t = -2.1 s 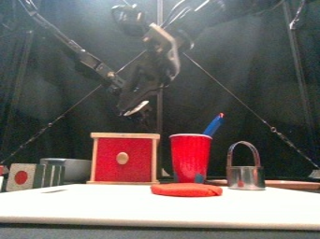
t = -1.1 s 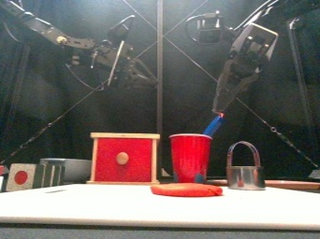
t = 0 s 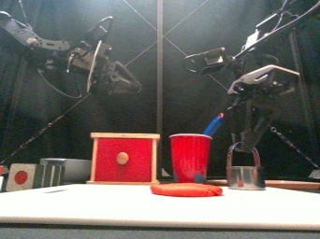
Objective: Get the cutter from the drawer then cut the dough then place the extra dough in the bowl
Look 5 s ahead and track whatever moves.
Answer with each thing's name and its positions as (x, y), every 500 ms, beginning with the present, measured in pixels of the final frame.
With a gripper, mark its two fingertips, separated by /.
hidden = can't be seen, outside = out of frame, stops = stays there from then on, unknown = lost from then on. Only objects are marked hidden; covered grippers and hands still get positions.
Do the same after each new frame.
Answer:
round metal cutter with handle: (245, 171) (231, 163) (207, 151) (192, 158) (187, 155) (182, 158) (183, 162) stops
left gripper: (142, 89)/(140, 87) (140, 93)/(138, 91) (138, 95)/(137, 93) (135, 100)/(133, 98) (134, 106)/(132, 106) (134, 109)/(132, 109) (134, 109)/(132, 109) (134, 108)/(131, 108) (137, 100)/(134, 103) (156, 98)/(151, 108) (183, 96)/(175, 115)
right gripper: (246, 151)/(237, 151) (229, 144)/(225, 143) (206, 129)/(202, 130) (190, 133)/(187, 133) (183, 132)/(181, 132) (181, 133)/(178, 133) (182, 137)/(179, 136) (181, 125)/(177, 126) (183, 101)/(179, 101) (187, 89)/(185, 88) (182, 124)/(183, 127)

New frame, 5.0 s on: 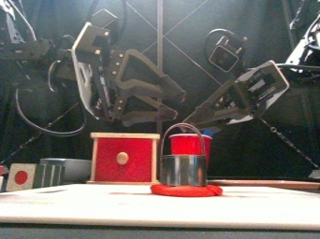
left gripper: (185, 96)/(177, 115) (184, 104)/(176, 120) (184, 113)/(175, 127) (183, 125)/(175, 137) (182, 134)/(174, 146) (182, 136)/(174, 147) (182, 139)/(174, 150) (181, 143)/(174, 151) (180, 148)/(174, 153) (179, 152)/(175, 155) (180, 157)/(176, 159)
right gripper: (182, 126)/(183, 129) (183, 120)/(186, 124) (185, 121)/(188, 126) (187, 134)/(190, 137) (189, 144)/(191, 146) (189, 145)/(191, 148) (189, 148)/(192, 151) (188, 147)/(191, 150) (187, 146)/(190, 149) (185, 147)/(189, 150) (185, 156)/(188, 158)

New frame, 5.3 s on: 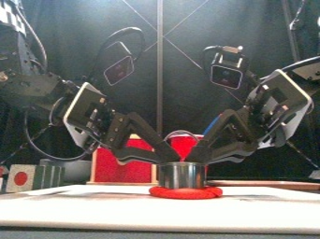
left gripper: (180, 160)/(176, 162) (180, 161)/(176, 163) (182, 162)/(178, 163) (182, 160)/(178, 162) (185, 156)/(180, 159) (188, 145)/(183, 151) (192, 106)/(186, 118) (175, 126)/(171, 135) (159, 147)/(155, 152) (152, 163)/(149, 166) (160, 171)/(158, 174)
right gripper: (185, 161)/(188, 162) (184, 162)/(188, 163) (184, 163)/(187, 164) (185, 162)/(189, 163) (190, 159)/(194, 161) (184, 157)/(188, 160) (180, 154)/(184, 157) (183, 144)/(181, 145) (185, 134)/(179, 134) (186, 134)/(179, 137) (183, 141)/(178, 142)

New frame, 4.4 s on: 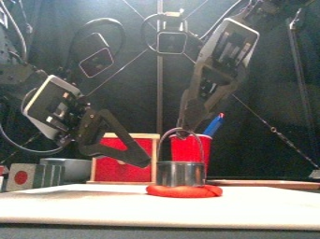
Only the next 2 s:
round metal cutter with handle: (181, 165) (185, 165) (188, 165) stops
flat red dough: (184, 190) (187, 190) (190, 190) stops
left gripper: (150, 161)/(147, 164) (159, 170)/(156, 172) (165, 177)/(162, 179) (165, 179)/(161, 183) (164, 182)/(160, 186)
right gripper: (186, 133)/(179, 136) (183, 140)/(178, 141) (181, 145)/(178, 145) (183, 147)/(180, 146) (184, 148)/(181, 146)

